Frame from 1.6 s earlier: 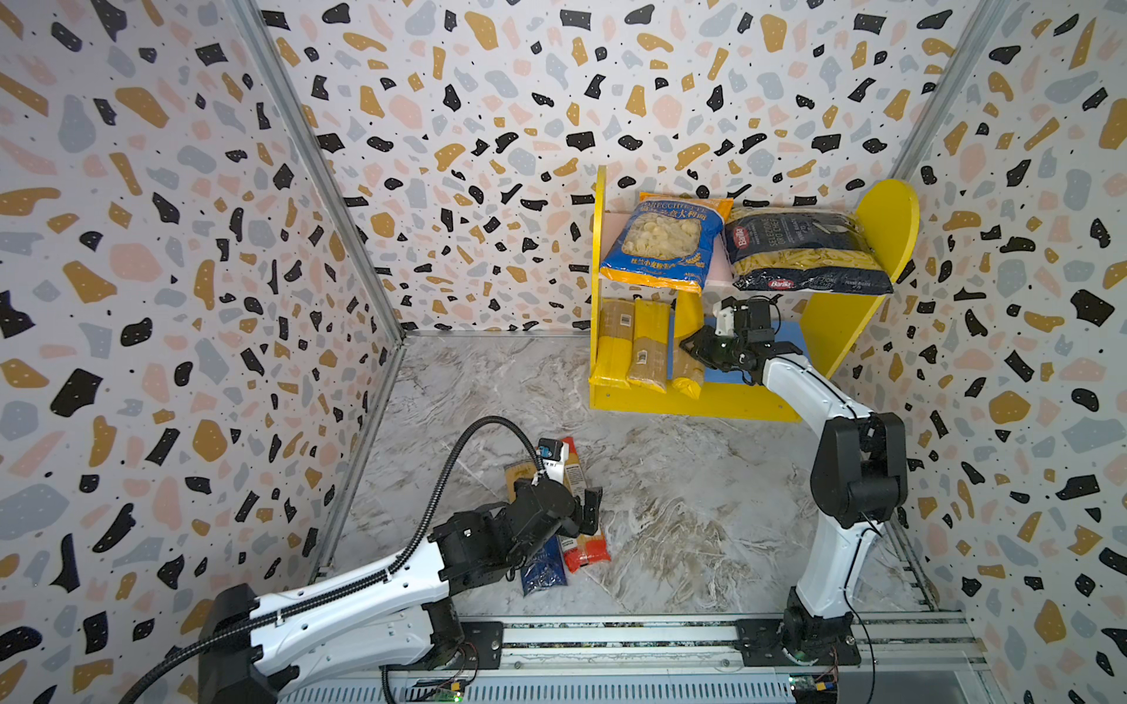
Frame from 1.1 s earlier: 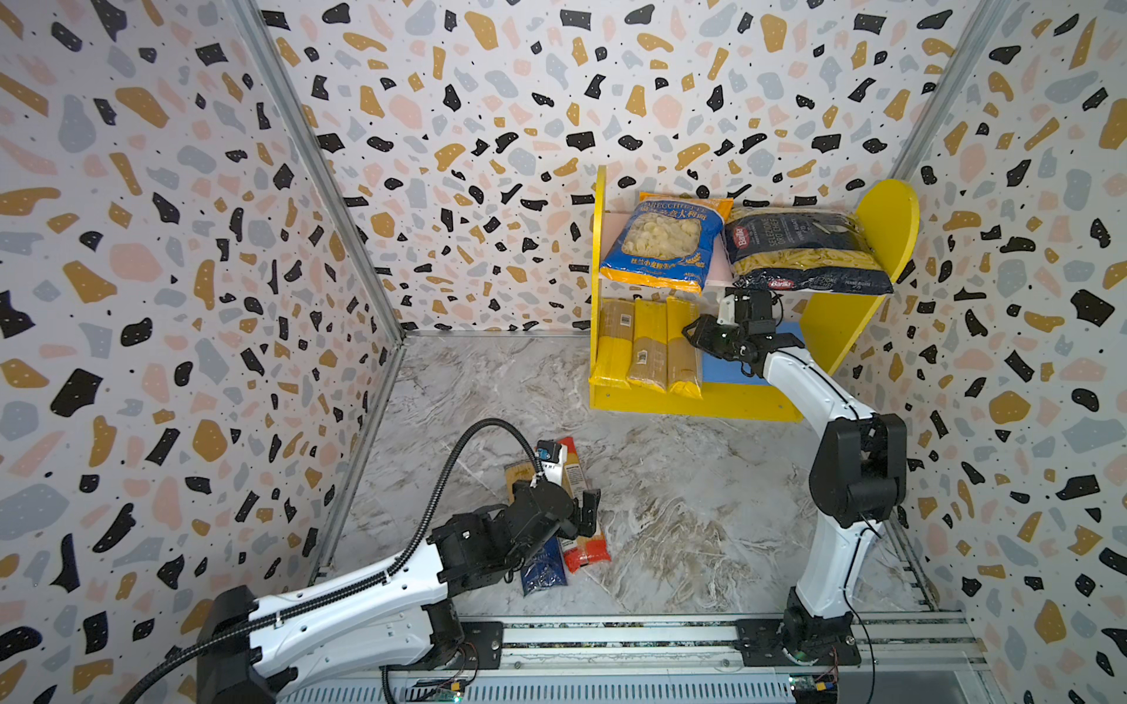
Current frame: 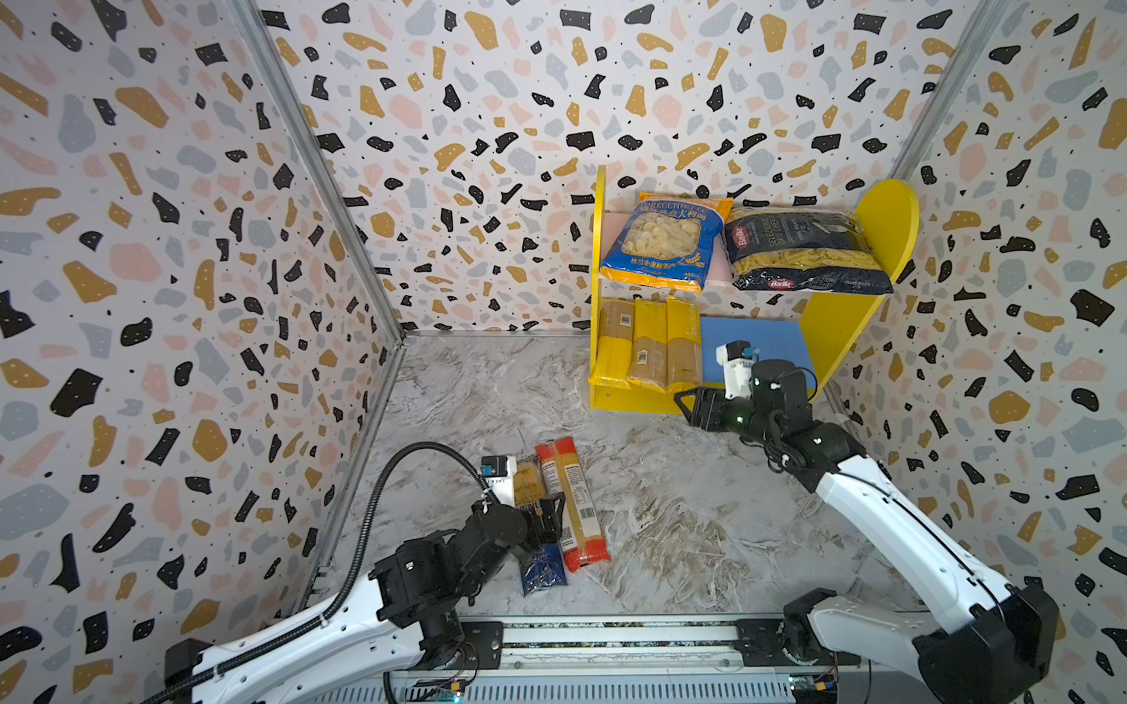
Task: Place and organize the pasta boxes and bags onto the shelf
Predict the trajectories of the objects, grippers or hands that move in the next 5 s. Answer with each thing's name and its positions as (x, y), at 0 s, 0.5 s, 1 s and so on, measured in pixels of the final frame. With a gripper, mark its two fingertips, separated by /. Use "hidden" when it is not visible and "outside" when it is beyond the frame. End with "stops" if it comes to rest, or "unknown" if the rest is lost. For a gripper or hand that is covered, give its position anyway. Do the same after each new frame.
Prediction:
red spaghetti bag: (572, 503) (572, 503) (572, 503) (572, 503) (572, 503) (572, 503) (573, 501) (595, 512) (645, 495) (685, 474) (717, 438)
robot's left gripper: (516, 498)/(561, 495) (496, 507)/(540, 497) (475, 508)/(520, 494) (464, 510)/(506, 494) (463, 510)/(504, 494) (463, 510)/(504, 494) (463, 510)/(504, 494) (466, 509)/(509, 493) (491, 502)/(535, 487) (526, 487)/(572, 478) (556, 472)/(603, 466)
robot's right gripper: (677, 396)/(701, 399) (640, 509)/(667, 500) (589, 560)/(623, 539) (557, 546)/(594, 524) (563, 542)/(600, 522) (557, 534)/(593, 515) (572, 522)/(584, 517) (599, 535)/(609, 531) (645, 523)/(653, 521) (685, 498)/(693, 498) (713, 457)/(721, 459)

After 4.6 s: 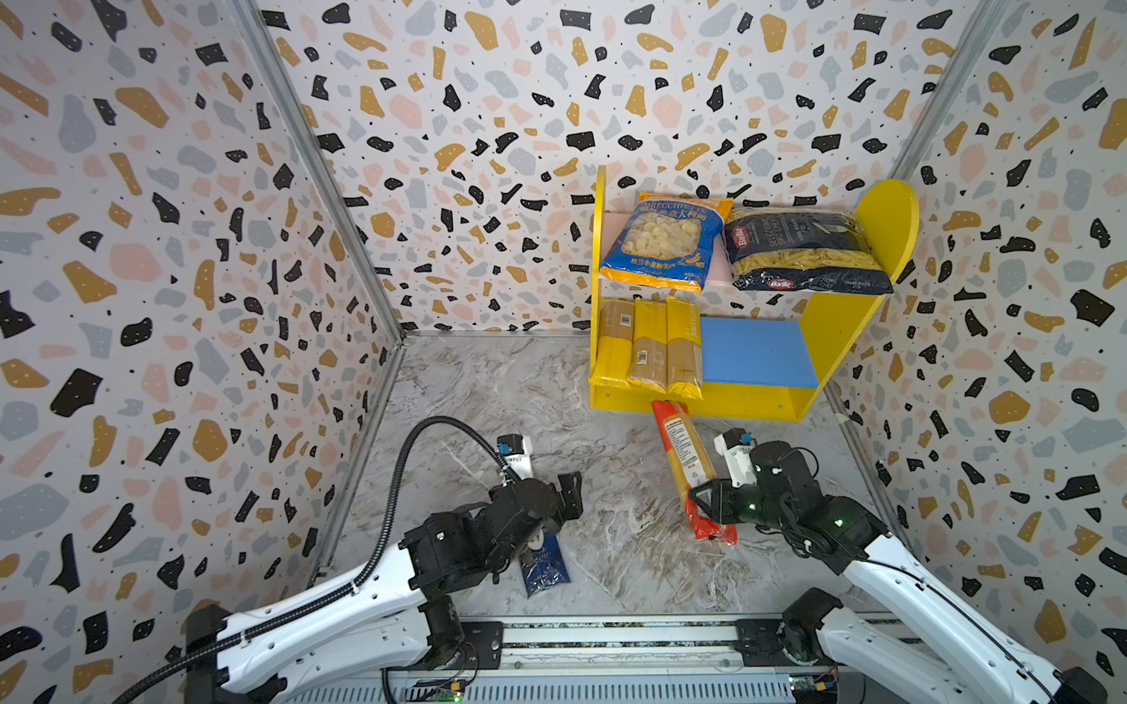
red spaghetti bag: (692, 470) (724, 429) (746, 405) (755, 382) (745, 357) (731, 356) (722, 350) stops
robot's left gripper: (532, 484)/(578, 475) (558, 471)/(605, 466) (580, 457)/(628, 457) (622, 439)/(671, 445) (642, 433)/(692, 442) (634, 437)/(683, 447) (624, 436)/(673, 447) (620, 437)/(669, 448) (583, 457)/(632, 466) (524, 485)/(570, 484) (502, 511)/(546, 501)
robot's right gripper: (690, 492)/(699, 492) (717, 450)/(725, 451) (744, 426)/(752, 429) (745, 397)/(752, 402) (737, 369)/(743, 373) (722, 366)/(728, 370) (715, 357)/(723, 363) (715, 341)/(731, 351) (729, 359)/(750, 369) (705, 423)/(733, 426) (681, 489)/(708, 486)

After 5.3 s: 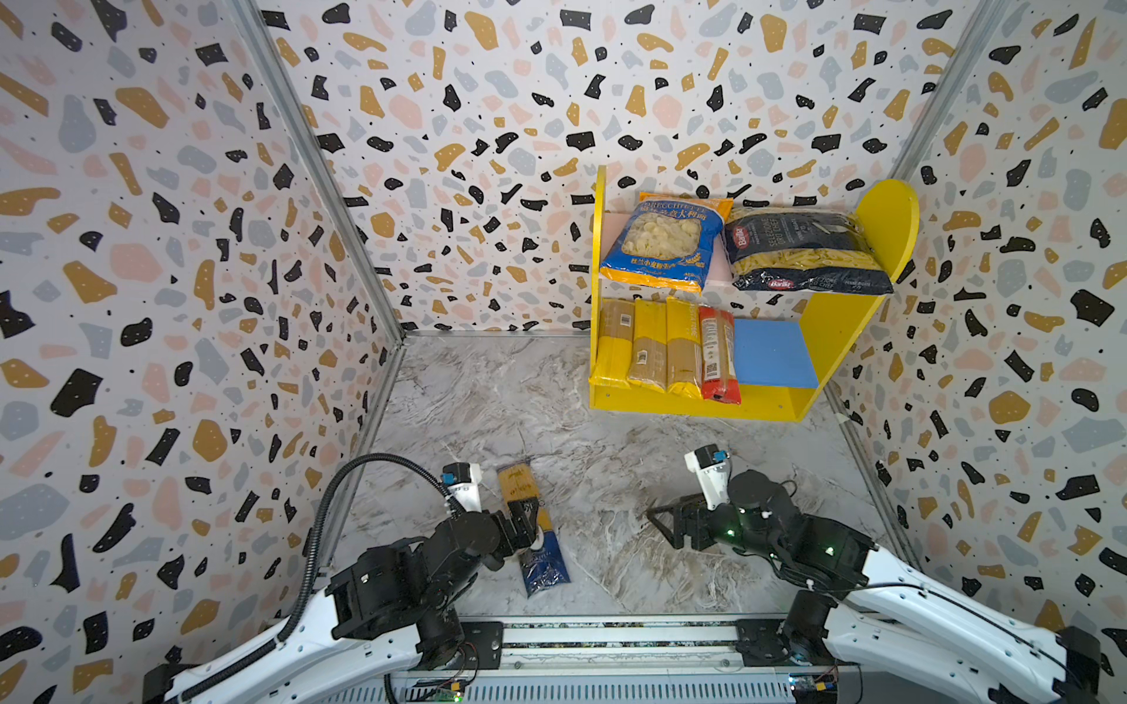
dark blue spaghetti bag: (532, 528) (532, 528) (532, 528) (532, 528) (531, 527) (527, 524) (559, 520) (600, 516) (623, 530) stops
robot's left gripper: (492, 513)/(536, 501) (463, 520)/(504, 503) (432, 516)/(472, 496) (416, 515)/(458, 494) (411, 514)/(452, 492) (410, 514)/(450, 492) (410, 514)/(450, 492) (426, 505)/(468, 484) (457, 493)/(501, 475) stops
robot's right gripper: (648, 514)/(678, 504) (569, 534)/(605, 515) (532, 552)/(570, 528) (513, 561)/(552, 534) (518, 559)/(556, 531) (530, 548)/(547, 535) (560, 538)/(575, 530) (602, 527)/(614, 523) (640, 486)/(643, 485) (617, 542)/(649, 528) (611, 549)/(645, 530)

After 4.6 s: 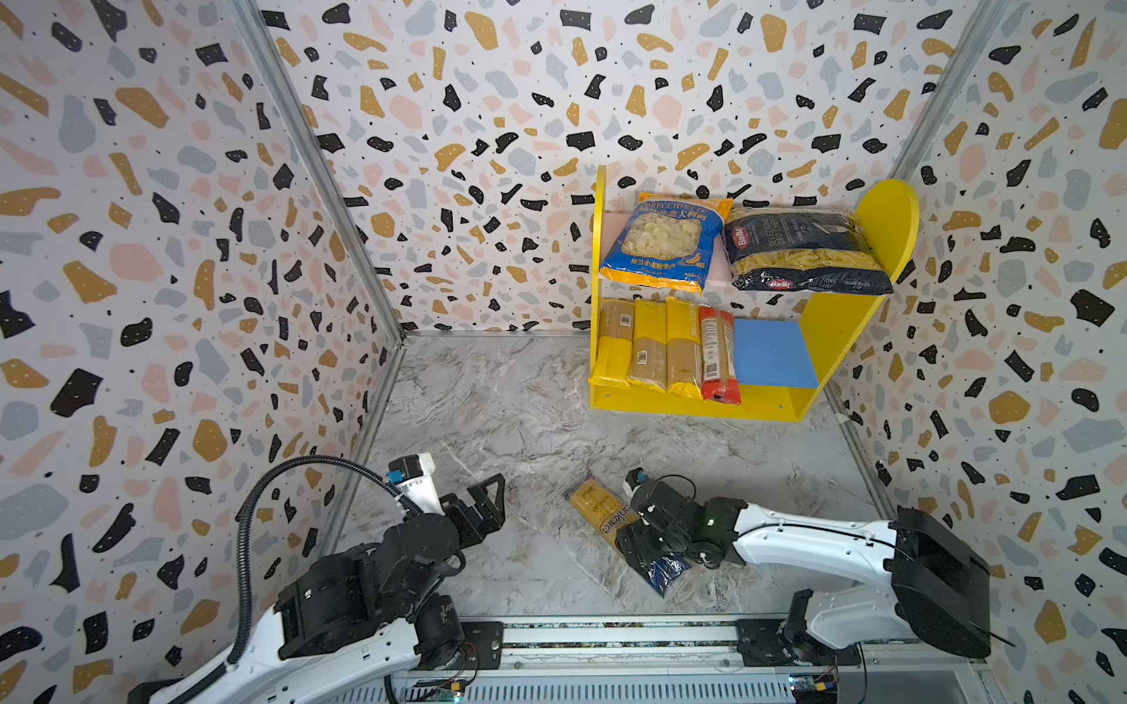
dark blue spaghetti bag: (627, 535) (624, 532) (623, 528) (635, 535) (655, 506) (706, 455) (752, 401) (764, 368) (763, 355) (759, 348) (754, 345)
robot's left gripper: (459, 496)/(502, 478) (452, 497)/(494, 479) (447, 500)/(489, 481) (443, 501)/(486, 483) (448, 492)/(493, 474) (512, 465)/(562, 458) (559, 450)/(609, 451) (567, 446)/(617, 450) stops
robot's right gripper: (617, 543)/(651, 528) (610, 548)/(644, 529) (612, 534)/(623, 529) (626, 542)/(634, 542) (641, 513)/(646, 515) (697, 452)/(702, 456) (745, 394)/(748, 401) (754, 362)/(758, 369) (757, 343)/(762, 349) (751, 341)/(757, 347) (741, 339)/(749, 345)

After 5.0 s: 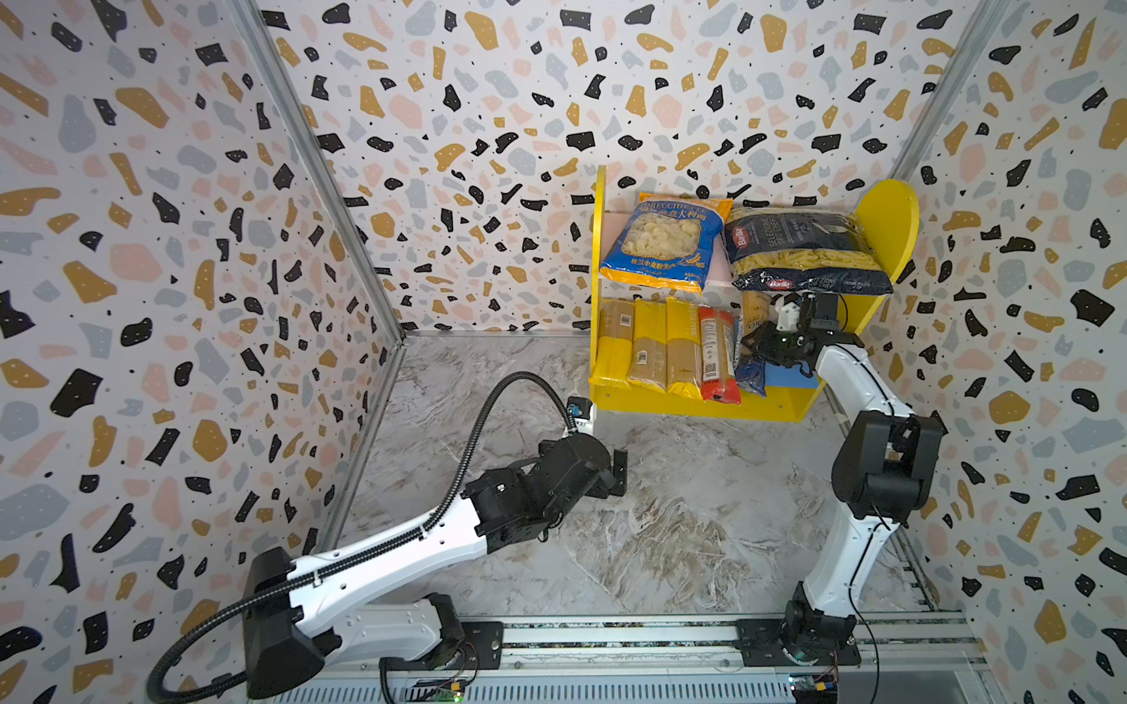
robot's left gripper: (574, 446)/(624, 453) (568, 447)/(617, 453) (566, 446)/(616, 451) (531, 441)/(582, 440) (478, 455)/(531, 445) (448, 461)/(501, 443) (415, 478)/(462, 452) (407, 474)/(451, 448) (407, 469)/(451, 443) (400, 472)/(445, 445) (412, 457)/(455, 435)
robot's right gripper: (741, 340)/(749, 345) (743, 343)/(759, 351) (741, 342)/(767, 353) (744, 343)/(781, 357) (731, 401)/(770, 407) (729, 443)/(772, 445) (748, 426)/(794, 432) (712, 390)/(756, 382) (719, 406)/(762, 399) (728, 413)/(770, 412) (740, 413)/(783, 415)

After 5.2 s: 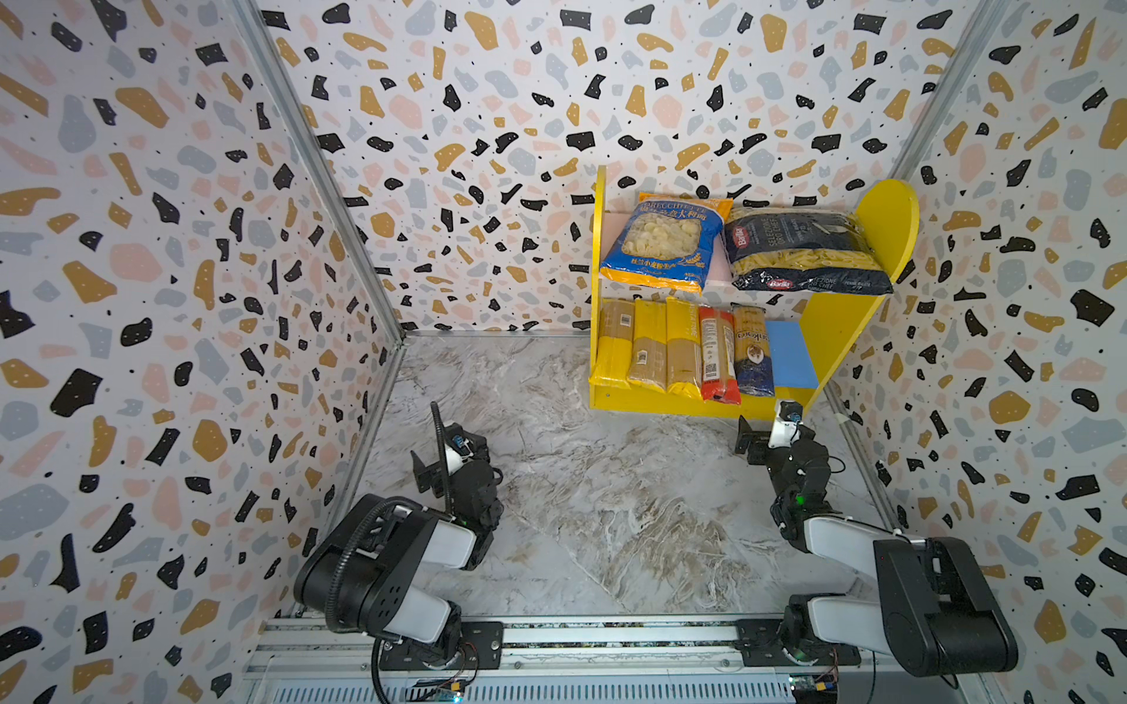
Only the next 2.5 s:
robot's right gripper: (743, 417)/(786, 420) (734, 440)/(777, 440) stops

